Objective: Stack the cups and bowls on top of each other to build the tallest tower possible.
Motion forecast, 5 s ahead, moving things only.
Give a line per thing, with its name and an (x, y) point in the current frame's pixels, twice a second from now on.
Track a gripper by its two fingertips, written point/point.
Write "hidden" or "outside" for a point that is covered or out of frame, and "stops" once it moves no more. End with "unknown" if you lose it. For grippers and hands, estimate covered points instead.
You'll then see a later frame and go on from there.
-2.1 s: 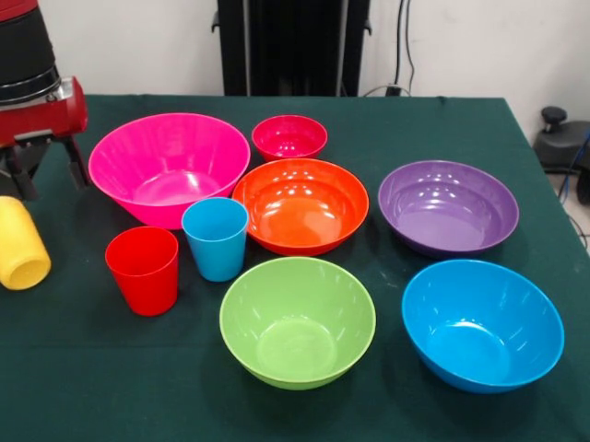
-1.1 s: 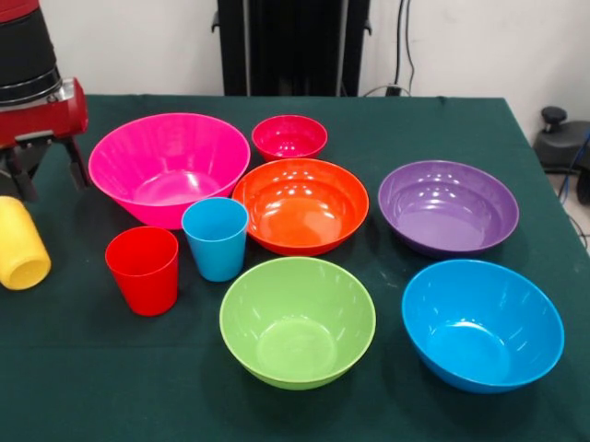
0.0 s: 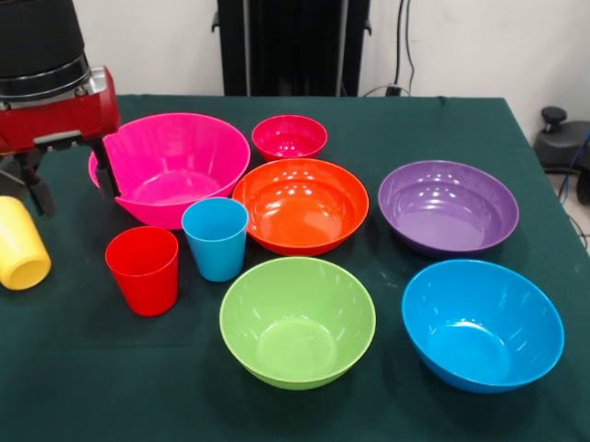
gripper: (107, 202)/(61, 213) (104, 192)/(53, 204) (68, 195)/(14, 204) (60, 222)/(6, 231) (76, 255)/(24, 264) (117, 282)/(69, 292) (148, 287)/(102, 297) (143, 277)/(96, 286) (109, 250)/(57, 257) (116, 243)/(64, 250) (135, 241)/(83, 248)

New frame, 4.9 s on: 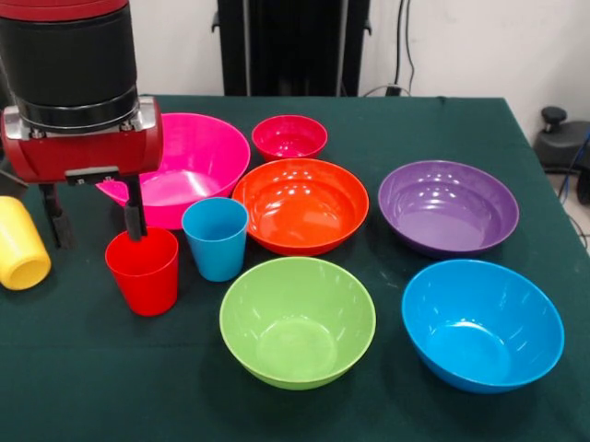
gripper: (133, 241)/(81, 248) (137, 245)/(87, 251) (133, 268)/(86, 274) (126, 298)/(83, 303) (133, 317)/(92, 322) (117, 312)/(73, 316) (91, 298)/(42, 301) (93, 250)/(42, 252) (118, 223)/(65, 225) (147, 226)/(97, 230) (156, 233)/(110, 236)

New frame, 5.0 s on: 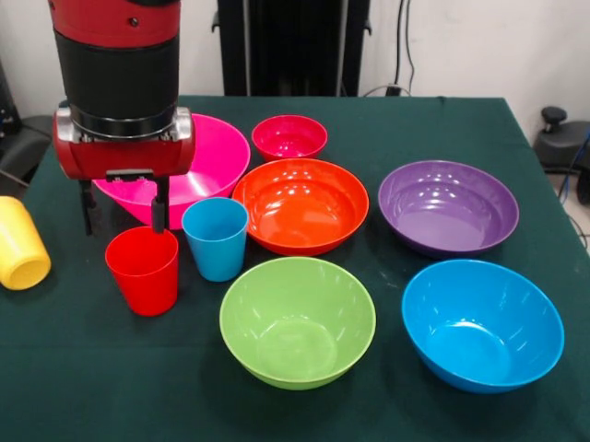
red cup: (142, 271) (142, 271) (142, 271) (142, 271) (145, 270) (151, 269) (143, 267) (130, 244) (130, 195) (131, 164) (145, 162)
gripper: (156, 232)/(109, 236) (155, 247)/(111, 249) (147, 258)/(104, 260) (146, 275)/(107, 277) (156, 288)/(120, 290) (142, 285)/(121, 286) (112, 279)/(112, 279) (98, 257)/(98, 257) (98, 203)/(98, 203) (93, 176)/(93, 176) (112, 178)/(112, 178)

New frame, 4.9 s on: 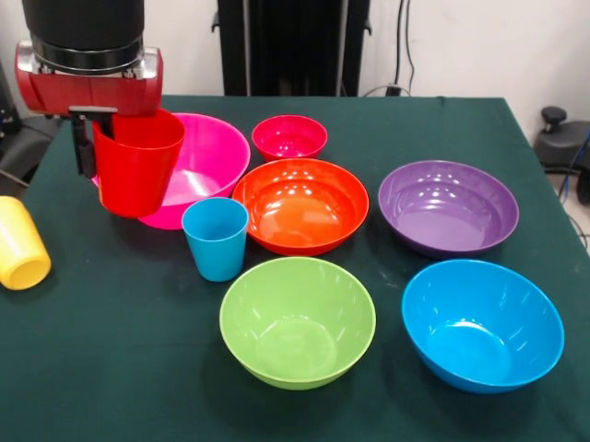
red cup: (137, 161) (162, 164) (175, 167) (193, 219) (214, 269) (237, 289) (243, 288) (253, 287) (285, 294) (296, 308) (291, 344)
gripper: (102, 177)/(102, 177) (125, 180)/(125, 180) (141, 185)/(141, 185) (154, 220)/(154, 220) (175, 286)/(175, 286) (201, 310)/(201, 310) (206, 305)/(206, 305) (207, 302)/(207, 302) (245, 308)/(245, 308) (259, 316)/(259, 316) (249, 358)/(249, 358)

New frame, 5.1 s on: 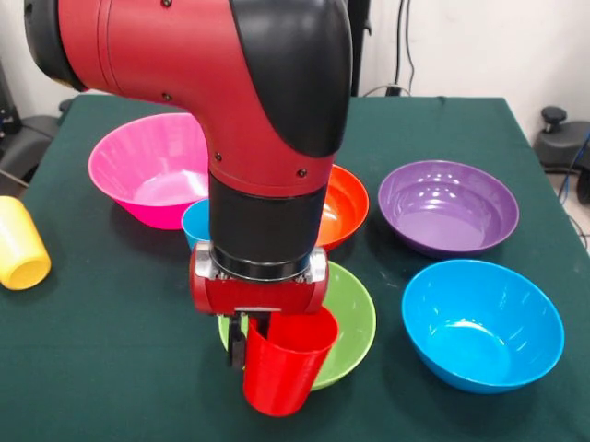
red cup: (289, 357) (290, 349) (289, 297) (272, 264) (272, 271) (277, 289) (283, 298) (292, 304) (301, 311) (305, 316) (307, 316)
gripper: (248, 367)/(248, 367) (250, 367)/(250, 367) (251, 309)/(251, 309) (231, 278)/(231, 278) (234, 286)/(234, 286) (241, 306)/(241, 306) (249, 313)/(249, 313) (257, 316)/(257, 316) (275, 326)/(275, 326) (299, 331)/(261, 332) (298, 331)/(260, 332)

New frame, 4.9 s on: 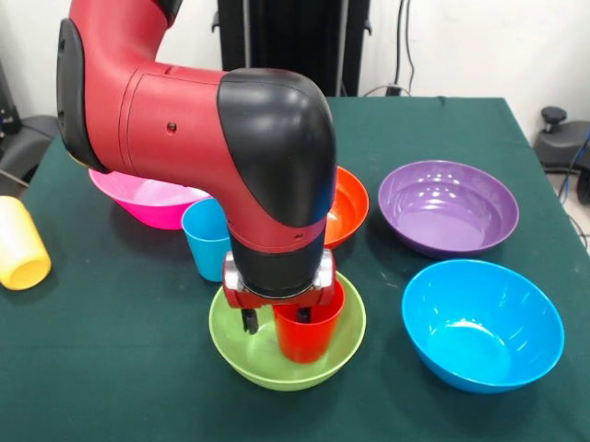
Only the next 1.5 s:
gripper: (299, 331)/(261, 332) (290, 321)/(251, 321) (262, 275)/(216, 274) (241, 150)/(189, 153)

